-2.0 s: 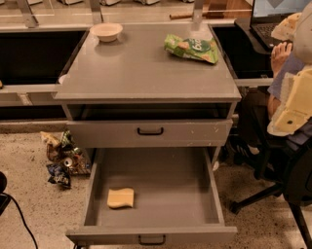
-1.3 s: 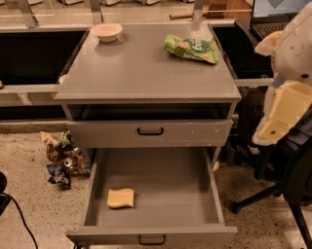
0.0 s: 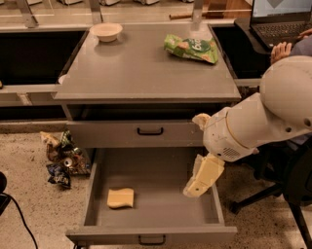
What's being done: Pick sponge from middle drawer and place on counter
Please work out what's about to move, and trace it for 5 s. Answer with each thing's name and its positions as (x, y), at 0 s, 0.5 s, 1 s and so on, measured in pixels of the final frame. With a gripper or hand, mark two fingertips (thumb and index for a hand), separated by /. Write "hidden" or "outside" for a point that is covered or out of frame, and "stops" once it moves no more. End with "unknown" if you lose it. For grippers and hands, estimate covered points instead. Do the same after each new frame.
robot gripper: (193, 120)/(186, 194) (182, 134)/(175, 202) (170, 149)/(164, 210) (161, 160)/(155, 216) (158, 164)/(152, 216) (154, 164)/(147, 213) (150, 164)/(141, 210) (139, 165)/(131, 210) (131, 168)/(125, 211) (127, 172)/(122, 212) (124, 177)/(119, 212)
human hand on the left: (293, 53)/(290, 43) (294, 53)/(290, 43) (294, 53)/(290, 43) (295, 53)/(291, 43) (296, 53)/(292, 42) (292, 35)/(284, 25) (291, 36)/(283, 26) stops
human hand on the right: (303, 38)/(298, 37) (304, 38)/(298, 37) (304, 38)/(299, 37) (305, 38)/(300, 35) (307, 36)/(301, 30) (304, 32)/(299, 26) (304, 32)/(298, 27) (303, 31)/(298, 27) (304, 33)/(299, 28) (305, 32)/(300, 28) (306, 31)/(302, 27)

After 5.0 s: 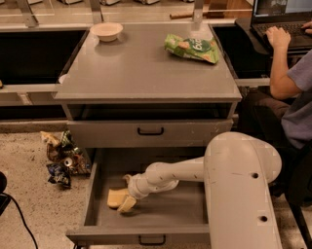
yellow sponge: (121, 198) (122, 195) (122, 192) (125, 190) (137, 188) (137, 175) (136, 161) (136, 145) (140, 137) (147, 110) (152, 81)
robot gripper: (124, 177)/(119, 212) (124, 180)/(120, 207) (125, 183)/(121, 202) (126, 180)/(124, 201) (138, 178)/(136, 199) (136, 165)/(136, 188) (134, 148)/(136, 175) (133, 132)/(137, 159) (136, 123)/(142, 150) (143, 95)/(151, 123) (147, 67)/(158, 94)
human hand on the left: (291, 36)/(281, 28) (290, 37)/(281, 28) (290, 37)/(281, 28) (290, 37)/(281, 27) (290, 37)/(280, 28) (290, 37)/(280, 28) (290, 37)/(280, 28) (286, 36)/(277, 26) (276, 33)/(269, 23) (287, 38)/(280, 28) (293, 53)/(290, 44)
human hand on the right: (306, 31)/(302, 27) (303, 31)/(298, 26) (300, 32)/(295, 25) (299, 31)/(294, 25) (297, 31)/(291, 27) (301, 31)/(297, 29) (300, 31)/(294, 26) (304, 43)/(295, 37) (303, 43)/(295, 37) (307, 41)/(299, 40) (305, 40)/(299, 36)

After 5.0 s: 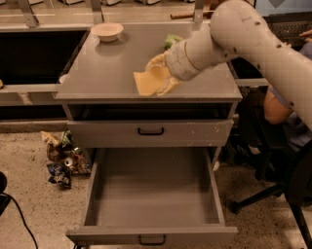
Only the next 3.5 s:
yellow sponge: (152, 81) (150, 71) (145, 69) (135, 58) (130, 53) (128, 52) (126, 53) (130, 70)
robot gripper: (147, 67)/(158, 94) (145, 57)/(156, 85) (141, 55)/(151, 83) (133, 45)/(140, 71) (128, 40)/(134, 66) (126, 40)/(130, 65) (123, 40)/(128, 66) (126, 29)/(135, 73)

